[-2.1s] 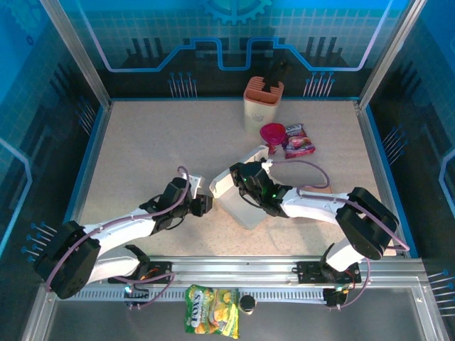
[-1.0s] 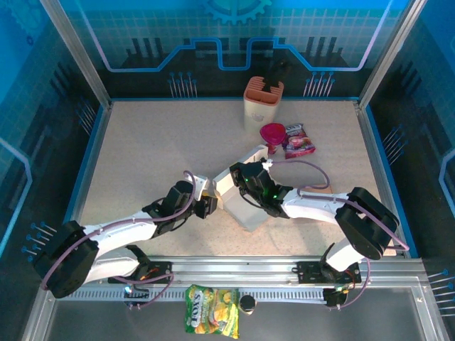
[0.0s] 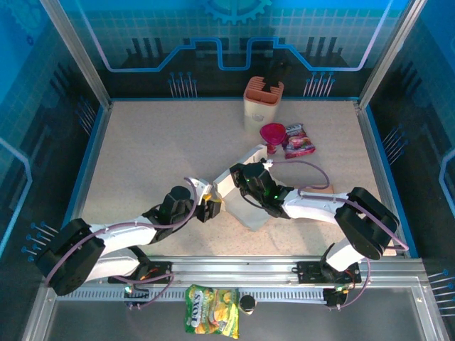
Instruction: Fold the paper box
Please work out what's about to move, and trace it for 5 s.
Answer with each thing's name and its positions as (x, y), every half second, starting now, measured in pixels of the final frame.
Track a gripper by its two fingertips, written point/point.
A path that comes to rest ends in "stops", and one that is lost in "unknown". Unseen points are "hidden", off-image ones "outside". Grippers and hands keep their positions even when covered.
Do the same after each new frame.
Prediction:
white paper box: (251, 187) (251, 187) (251, 187) (250, 188) (251, 189) (250, 188) (251, 188) (248, 185) (245, 184) (245, 182) (240, 179)
robot's right gripper: (232, 168)/(233, 168) (232, 168)/(232, 168) (232, 169)/(232, 169) (231, 169)/(231, 169) (231, 170)/(231, 170) (230, 167)/(230, 168) (230, 167)/(231, 167) (228, 163)/(228, 163) (224, 163)/(224, 163) (222, 160)/(222, 160) (219, 160)/(219, 160)

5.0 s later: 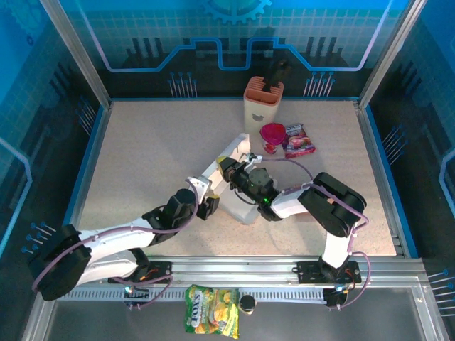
robot's left gripper: (205, 190)/(217, 196) (198, 190)/(212, 196) (196, 191)/(203, 194) (199, 192)/(205, 194) (200, 191)/(205, 193) (201, 190)/(205, 192) (203, 191)/(206, 192) (204, 189)/(206, 189) (205, 185)/(207, 185) (203, 184)/(204, 184) (203, 182)/(203, 182)

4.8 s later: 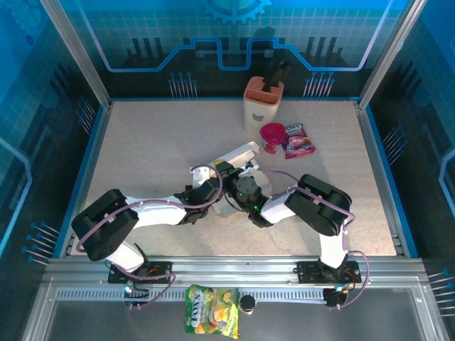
white paper box: (237, 178) (237, 182) (236, 184) (236, 186) (237, 181) (239, 177) (240, 179) (237, 184) stops
robot's left gripper: (204, 182)/(204, 182) (203, 181)/(204, 181) (198, 175)/(198, 175) (199, 173)/(200, 173) (203, 173)/(203, 173) (209, 169)/(209, 169) (209, 172)/(209, 172) (205, 174)/(205, 174) stops
robot's right gripper: (216, 163)/(216, 163) (216, 164)/(216, 167) (227, 157)/(229, 172) (268, 149)/(274, 161) (279, 152)/(287, 156) (275, 149)/(284, 149) (282, 147)/(293, 147) (258, 161)/(268, 171) (245, 156)/(250, 168) (243, 157)/(244, 160) (245, 157)/(245, 157)

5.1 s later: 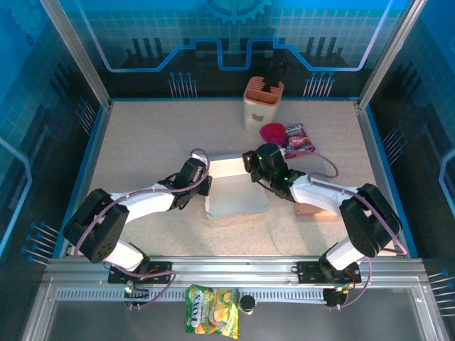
white paper box: (235, 185) (236, 185) (234, 184) (232, 183) (233, 186) (236, 189) (242, 192) (246, 195) stops
robot's left gripper: (202, 178)/(208, 179) (205, 176)/(208, 177) (205, 174)/(210, 176) (206, 173)/(211, 174) (204, 172)/(211, 174) (209, 175)/(212, 176) (209, 176)/(218, 179) (210, 183)/(221, 188) (212, 191)/(221, 195) (214, 190)/(220, 192) (214, 188)/(216, 188)

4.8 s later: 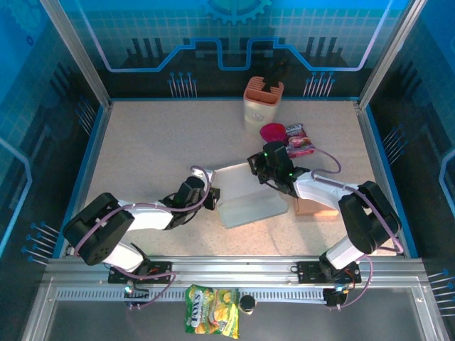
white paper box: (247, 194) (243, 195) (240, 196) (236, 189) (230, 188) (233, 188) (233, 189) (233, 188) (231, 183) (228, 176) (230, 177)
robot's left gripper: (216, 189)/(218, 190) (213, 186)/(213, 186) (208, 186)/(208, 186) (202, 179)/(203, 179) (199, 174)/(199, 174) (202, 173)/(203, 173) (203, 174)/(203, 174) (204, 173)/(204, 173) (202, 169)/(203, 169) (201, 166)/(202, 166) (204, 165)/(204, 166)
robot's right gripper: (249, 161)/(249, 162) (248, 162)/(248, 162) (245, 164)/(246, 167) (273, 141)/(280, 152) (283, 158)/(288, 163) (276, 139)/(286, 144) (266, 149)/(277, 152) (262, 154)/(272, 156) (279, 141)/(289, 143) (275, 149)/(279, 150) (264, 153)/(267, 152)

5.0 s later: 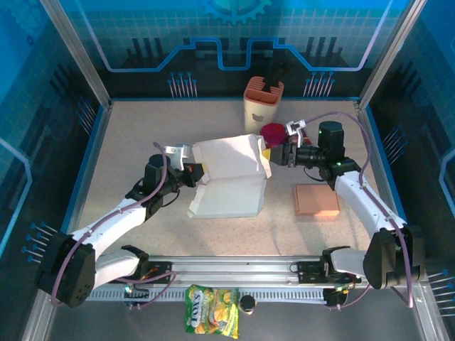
robot's right gripper: (264, 153)/(267, 152) (256, 154)/(261, 152) (256, 157)/(262, 155) (255, 158)/(261, 155) (253, 159)/(261, 156) (254, 161)/(262, 158) (264, 163)/(272, 161) (265, 159)/(271, 157) (257, 156)/(262, 154) (252, 157)/(260, 154) (260, 156)/(261, 156)

